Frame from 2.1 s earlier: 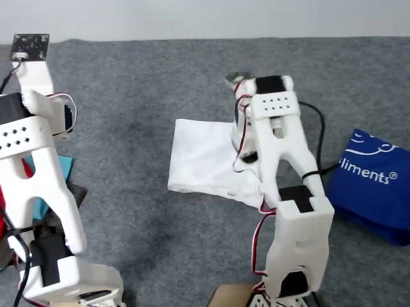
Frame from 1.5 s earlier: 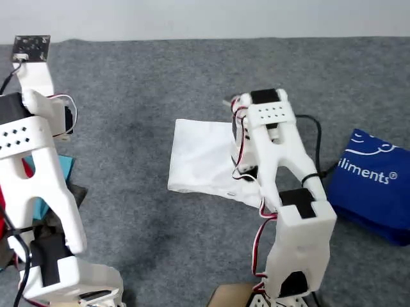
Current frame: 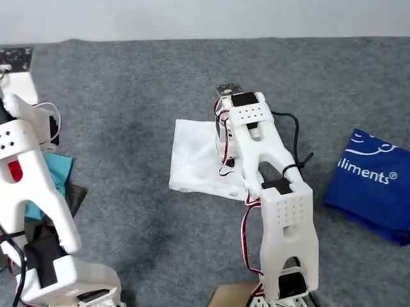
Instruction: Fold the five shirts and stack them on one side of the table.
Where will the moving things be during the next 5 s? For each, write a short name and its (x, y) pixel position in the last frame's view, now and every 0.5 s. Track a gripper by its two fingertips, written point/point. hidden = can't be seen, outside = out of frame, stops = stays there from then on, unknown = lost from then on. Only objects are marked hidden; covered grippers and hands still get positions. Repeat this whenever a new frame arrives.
white folded shirt: (217, 161) (221, 148) (226, 135) (229, 125) (229, 125) (229, 125) (229, 125) (248, 116) (266, 108) (284, 99) (323, 130)
left gripper: (37, 141)/(44, 141) (33, 141)/(40, 141) (30, 142)/(36, 142) (27, 142)/(33, 142) (32, 148)/(38, 148) (35, 150)/(41, 150) stops
right gripper: (229, 166)/(245, 153) (237, 152)/(250, 140) (244, 138)/(254, 127) (250, 127)/(259, 116) (258, 113)/(275, 111) (234, 120)/(255, 125) (234, 131)/(251, 136) (254, 119)/(267, 122) (273, 107)/(283, 108) (292, 95)/(299, 95) (336, 119)/(343, 119)

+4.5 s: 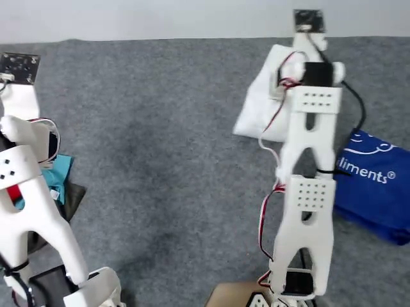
white folded shirt: (284, 99) (323, 130) (358, 154) (371, 173) (376, 180) (377, 184) stops
left gripper: (36, 152)/(42, 152) (36, 152)/(42, 152) (36, 152)/(42, 152) (36, 152)/(42, 152) (36, 152)/(42, 152) (36, 152)/(42, 152) (36, 152)/(42, 152) (35, 152)/(41, 152) (24, 155)/(32, 155) outside outside
right gripper: (292, 95)/(299, 95) (336, 119)/(343, 119) (373, 139)/(380, 140) (391, 165)/(397, 167) (400, 178)/(406, 179) outside (396, 182)/(409, 185) outside (393, 171)/(408, 177) (343, 169)/(365, 174) (317, 194)/(328, 196)

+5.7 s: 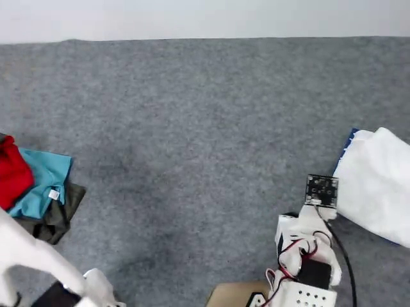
white folded shirt: (377, 186) (377, 186) (377, 186) (384, 187) (392, 188) (399, 191) (405, 194) stops
red shirt: (5, 179) (5, 179) (8, 176) (29, 163) (76, 140) (107, 130) (133, 131) (193, 138) (200, 139) (206, 139) (207, 152)
blue folded shirt: (378, 187) (378, 187) (378, 187) (384, 188) (393, 189) (400, 192) (406, 195) stops
turquoise shirt: (29, 184) (29, 184) (29, 184) (32, 191) (36, 197) (39, 198) stops
dark olive shirt: (32, 224) (32, 224) (32, 224) (37, 229) (43, 235) (48, 237) stops
grey felt mat: (205, 170) (205, 170) (205, 170) (211, 173) (219, 176) (226, 178) (232, 179) stops
left gripper: outside outside (3, 152)/(8, 153) (17, 131)/(22, 132) (58, 106)/(64, 107) (93, 99)/(98, 100) (126, 101)/(131, 103) (187, 110)/(193, 113) (189, 111)/(194, 114) (191, 112)/(196, 115) (187, 113)/(204, 121)
right gripper: (288, 215)/(296, 216) (281, 223)/(288, 223) stops

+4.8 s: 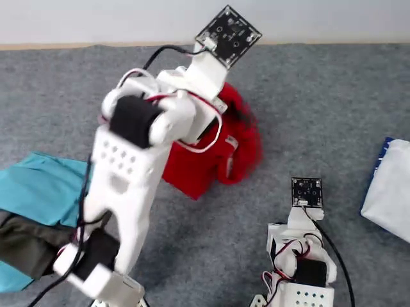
red shirt: (210, 139) (203, 171) (203, 172) (203, 172) (203, 172) (203, 172) (203, 172) (202, 171) (201, 168) (197, 160) (208, 156)
left gripper: (192, 113)/(197, 116) (179, 113)/(215, 128) (114, 113)/(153, 118) (60, 162)/(75, 162) (40, 177)/(48, 177) (40, 186)/(47, 186) (44, 191)/(50, 190) stops
right gripper: (279, 225)/(286, 225) (279, 225)/(286, 225) (277, 224)/(284, 224) (267, 215)/(276, 209) (249, 217)/(258, 203) (227, 220)/(235, 202) (212, 216)/(218, 204) (207, 203)/(212, 195) (206, 184)/(209, 179) (217, 140)/(221, 135) (262, 124)/(266, 118)

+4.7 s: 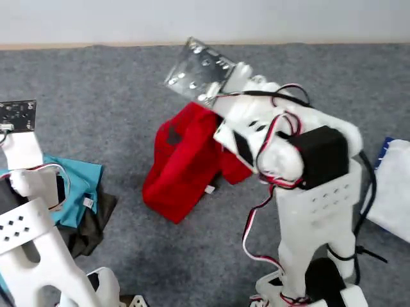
red shirt: (195, 156) (217, 157) (227, 164) (231, 168) (231, 168) (231, 168) (229, 169) (227, 168) (227, 167) (229, 167) (231, 166)
left gripper: (44, 191)/(50, 190) (44, 191)/(50, 190) (54, 188)/(60, 188) (60, 188)/(66, 188) (63, 189)/(69, 189) (63, 189)/(69, 189) (63, 188)/(69, 188) (95, 185)/(104, 187) (133, 188)/(145, 195) (164, 207)/(179, 227) (168, 212)/(174, 219)
right gripper: (222, 123)/(226, 118) (288, 124)/(292, 119) (293, 134)/(304, 121) (275, 174)/(286, 153) (246, 221)/(253, 195) (231, 218)/(242, 199) (235, 213)/(241, 204) (247, 201)/(252, 195) (261, 190)/(265, 184) (275, 182)/(280, 177) (277, 179)/(281, 174)

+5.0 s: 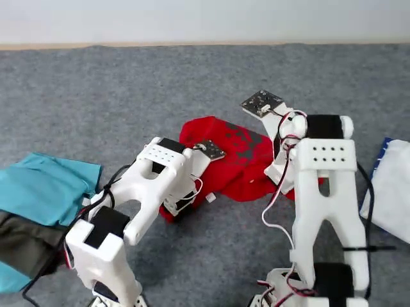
red shirt: (231, 166) (226, 161) (235, 151) (229, 148) (218, 171) (230, 203) (226, 205) (213, 192) (214, 164) (215, 137) (216, 122)
left gripper: (168, 212)/(174, 219) (138, 164)/(143, 167) (102, 125)/(109, 129) (61, 100)/(72, 107) (21, 119)/(36, 129) (18, 164)/(33, 173) (66, 145)/(75, 152) (99, 120)/(107, 124) (104, 92)/(112, 95) (110, 63)/(117, 66) (112, 53)/(118, 56)
right gripper: (277, 179)/(281, 174) (308, 163)/(313, 158) (361, 144)/(370, 132) (393, 143)/(409, 125) (393, 177)/(409, 165) (394, 213)/(408, 199) (380, 147)/(389, 123) (327, 127)/(333, 114) (316, 83)/(322, 73) (306, 38)/(311, 31) (296, 15)/(302, 9)

